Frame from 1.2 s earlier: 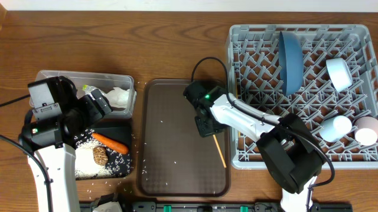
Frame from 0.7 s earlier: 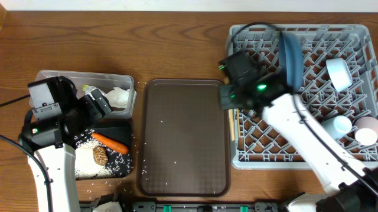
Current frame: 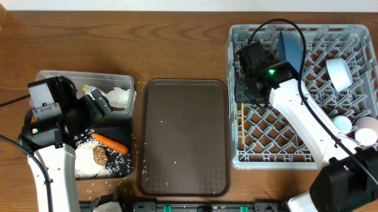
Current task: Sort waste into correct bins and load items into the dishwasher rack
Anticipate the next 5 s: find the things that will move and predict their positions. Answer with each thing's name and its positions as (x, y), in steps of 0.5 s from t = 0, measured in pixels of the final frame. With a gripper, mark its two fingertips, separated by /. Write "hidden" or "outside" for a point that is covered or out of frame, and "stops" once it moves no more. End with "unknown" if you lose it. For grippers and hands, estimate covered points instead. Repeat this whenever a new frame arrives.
robot's left gripper: (81, 115)/(107, 100) (81, 115)/(107, 100) (81, 115)/(107, 100) (81, 115)/(107, 100) (81, 115)/(107, 100) (81, 115)/(107, 100) (81, 115)/(107, 100) (81, 115)/(108, 100) (89, 122)/(118, 110) (85, 111)/(125, 117) (92, 124)/(130, 131)
robot's right gripper: (239, 94)/(252, 94) (226, 91)/(257, 90) (259, 106)/(296, 100) (293, 108)/(337, 105) (273, 121)/(307, 117) (267, 123)/(297, 119) stops

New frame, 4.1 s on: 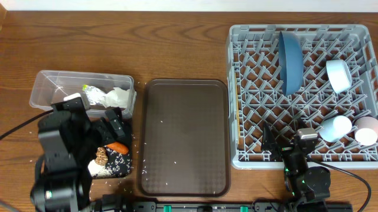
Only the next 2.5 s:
robot's left gripper: (89, 117)/(120, 108) (86, 116)/(126, 123) (95, 124)/(132, 130) (112, 121)/(143, 127) (117, 119)/(147, 127) (117, 119)/(147, 127)

